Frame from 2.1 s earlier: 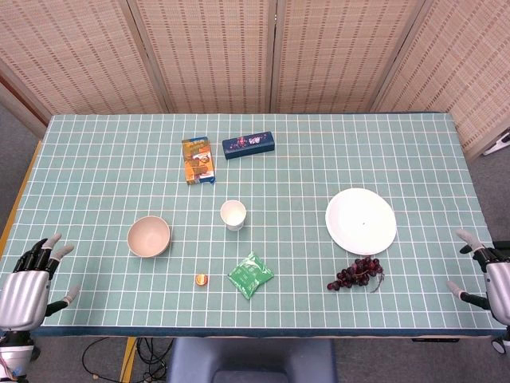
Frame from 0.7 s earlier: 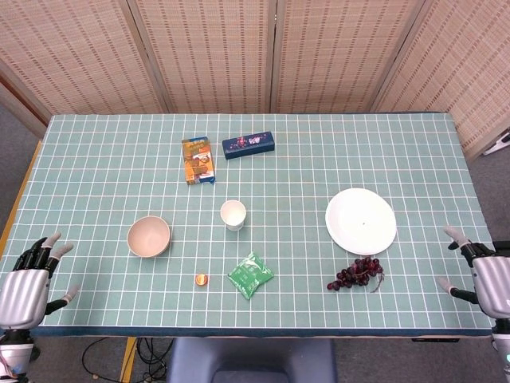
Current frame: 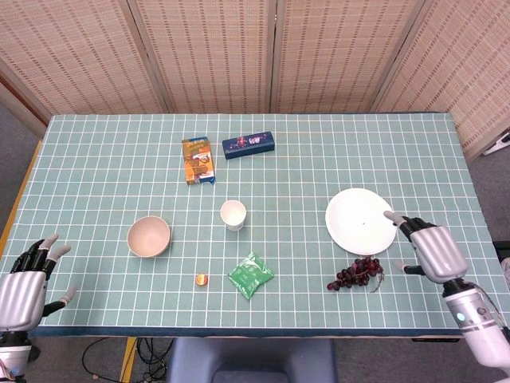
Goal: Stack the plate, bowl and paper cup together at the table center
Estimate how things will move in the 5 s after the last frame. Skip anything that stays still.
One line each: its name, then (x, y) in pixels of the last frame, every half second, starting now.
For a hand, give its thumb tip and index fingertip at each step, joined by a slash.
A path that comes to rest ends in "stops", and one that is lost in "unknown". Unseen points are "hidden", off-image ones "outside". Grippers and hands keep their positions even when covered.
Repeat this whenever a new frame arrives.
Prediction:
white paper cup: (233, 215) (233, 215) (233, 215) (233, 215) (233, 215) (237, 213) (269, 190) (294, 176) (302, 175) stops
left robot hand: (75, 288)/(69, 247) (70, 290)/(64, 250) (67, 292)/(61, 251) (63, 294)/(55, 253) (55, 297)/(46, 257) (55, 297)/(46, 257) (57, 298)/(49, 257) (57, 298)/(49, 259) (55, 300)/(46, 260) (57, 297)/(49, 258) (71, 294)/(65, 254)
right robot hand: (394, 263)/(385, 213) (324, 257)/(299, 207) (280, 249)/(249, 206) (256, 243)/(226, 196) (240, 241)/(212, 198) (240, 230)/(222, 200) (271, 205)/(257, 179) (295, 193)/(282, 160) (304, 193)/(290, 151) (313, 184)/(300, 140) (377, 209)/(367, 166)

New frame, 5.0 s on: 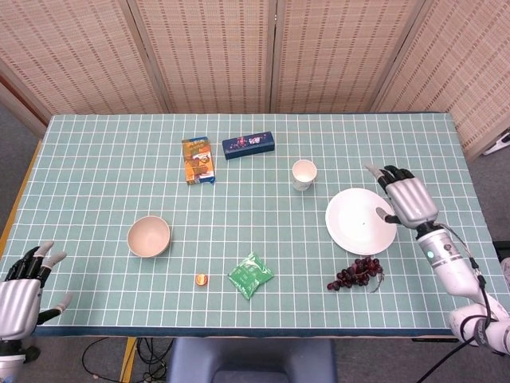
white plate: (361, 221) (361, 221) (361, 221) (361, 221) (360, 220) (356, 211) (350, 200) (337, 197) (293, 211) (254, 211) (234, 210)
left robot hand: (71, 294)/(65, 254) (73, 295)/(68, 255) (70, 298)/(65, 258) (71, 299)/(65, 259) (70, 298)/(64, 258) (68, 298)/(63, 258) (68, 298)/(62, 257) (69, 297)/(64, 256) (69, 298)/(63, 256) (65, 298)/(57, 257) (58, 300)/(50, 259)
right robot hand: (377, 209)/(367, 166) (405, 243)/(394, 213) (398, 255)/(392, 234) (393, 256)/(389, 238) (382, 252)/(379, 236) (378, 241)/(376, 229) (372, 223)/(372, 212) (366, 215)/(365, 206) (328, 225)/(324, 216) (286, 226)/(274, 212) (261, 223)/(247, 208)

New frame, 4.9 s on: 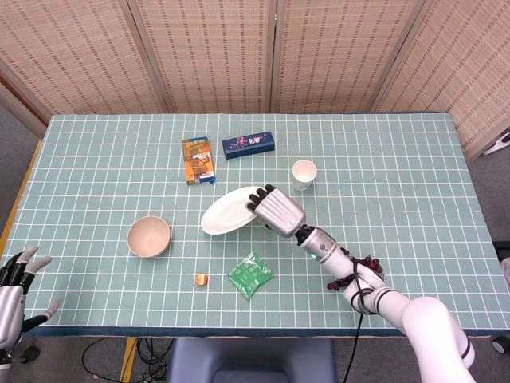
pinkish beige bowl: (149, 236) (149, 236) (149, 236) (149, 236) (149, 236) (149, 236) (149, 236) (149, 236) (151, 236) (162, 230) (199, 216)
left robot hand: (59, 300)/(51, 259) (54, 300)/(45, 260) (58, 301)/(50, 259) (67, 290)/(64, 248) (87, 275)/(92, 237) (108, 264)/(116, 231) (125, 266)/(135, 235) (138, 265)/(147, 241) (144, 259)/(148, 248) (154, 252)/(156, 245) (190, 240)/(192, 233)
right robot hand: (262, 223)/(249, 207) (254, 223)/(239, 209) (267, 233)/(236, 198) (306, 227)/(282, 183) (367, 230)/(358, 180) (422, 258)/(421, 203) (440, 269)/(441, 215) (445, 269)/(449, 215) (447, 270)/(453, 215) (450, 270)/(460, 215) (455, 269)/(464, 214)

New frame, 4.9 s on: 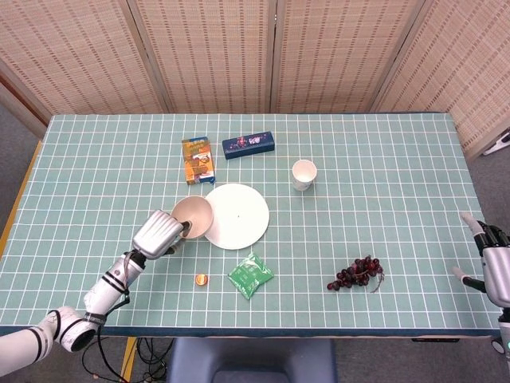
pinkish beige bowl: (192, 217) (228, 214) (237, 212) stops
left robot hand: (182, 241)/(185, 235) (220, 235)/(222, 229) (226, 231)/(231, 223) (220, 234)/(237, 202) (159, 237)/(167, 196) (113, 249)/(115, 205) (97, 262)/(96, 220) (90, 269)/(90, 228) (82, 273)/(80, 232) (75, 276)/(73, 235) (73, 278)/(71, 236)
right robot hand: (453, 269)/(462, 214) (460, 270)/(469, 215) (465, 271)/(477, 215) (466, 270)/(478, 214) (451, 269)/(456, 214) (421, 255)/(419, 203) (376, 230)/(363, 178) (336, 209)/(318, 160) (315, 200)/(299, 153) (305, 197)/(291, 155) (302, 192)/(293, 161)

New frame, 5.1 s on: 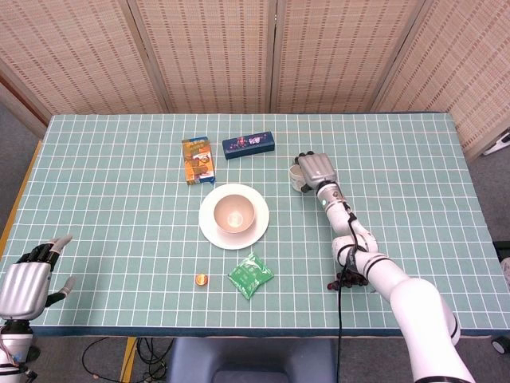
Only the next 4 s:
white paper cup: (301, 177) (278, 181) (247, 200) (233, 210) stops
right robot hand: (302, 191)/(293, 163) (282, 196)/(268, 167) (254, 214)/(234, 189) (241, 224)/(221, 198) (242, 227)/(218, 198) (261, 224)/(234, 190) (307, 213)/(288, 175) (383, 233)/(377, 190) (439, 262)/(443, 218)

